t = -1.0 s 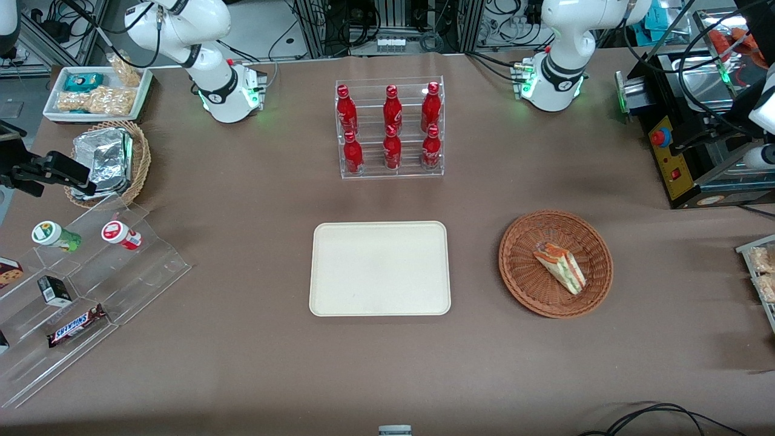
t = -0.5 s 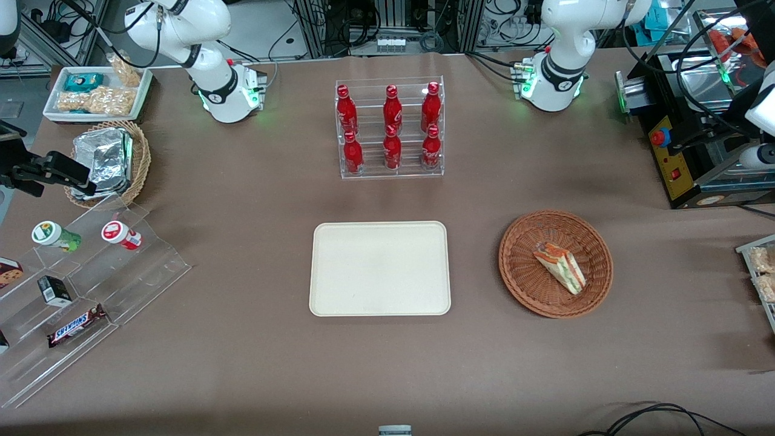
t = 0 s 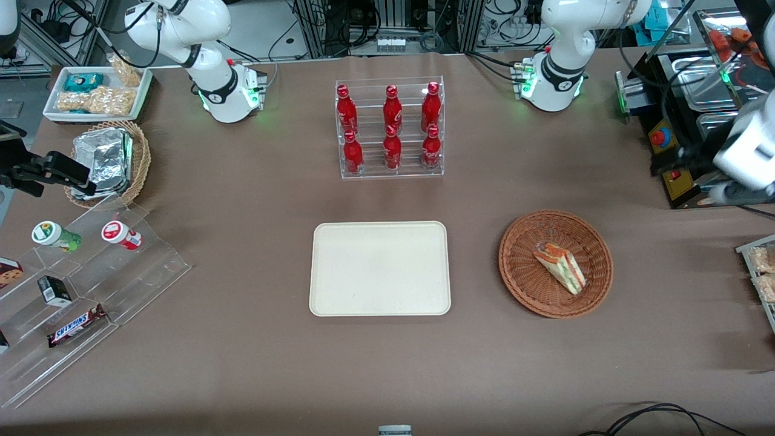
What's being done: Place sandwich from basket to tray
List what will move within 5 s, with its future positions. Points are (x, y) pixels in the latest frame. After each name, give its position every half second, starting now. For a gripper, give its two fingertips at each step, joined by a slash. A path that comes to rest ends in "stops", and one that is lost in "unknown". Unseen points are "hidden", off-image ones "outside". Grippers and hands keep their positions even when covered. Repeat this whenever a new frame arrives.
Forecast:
wrapped triangular sandwich: (561, 268) (561, 268) (561, 268) (561, 268) (561, 268) (551, 269) (507, 275) (463, 280) (416, 283) (390, 277) (386, 272)
gripper: (654, 171)/(703, 168) (620, 228)/(660, 221) (583, 256)/(613, 235) (566, 269)/(586, 241) (558, 277)/(575, 250) (554, 272)/(565, 254) (553, 258)/(558, 253) (488, 261)/(493, 259) (409, 269)/(414, 268) (385, 262)/(390, 261) (375, 262)/(394, 259)

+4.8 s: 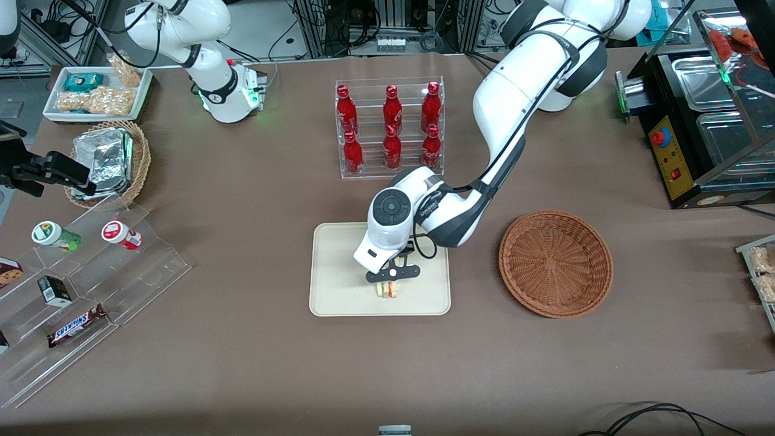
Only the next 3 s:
gripper: (382, 260)/(390, 259) (373, 256)/(407, 250) (432, 245)/(467, 228) (530, 220)/(570, 207) (614, 181)/(660, 172) (687, 166)/(732, 156) (673, 158)/(718, 149)

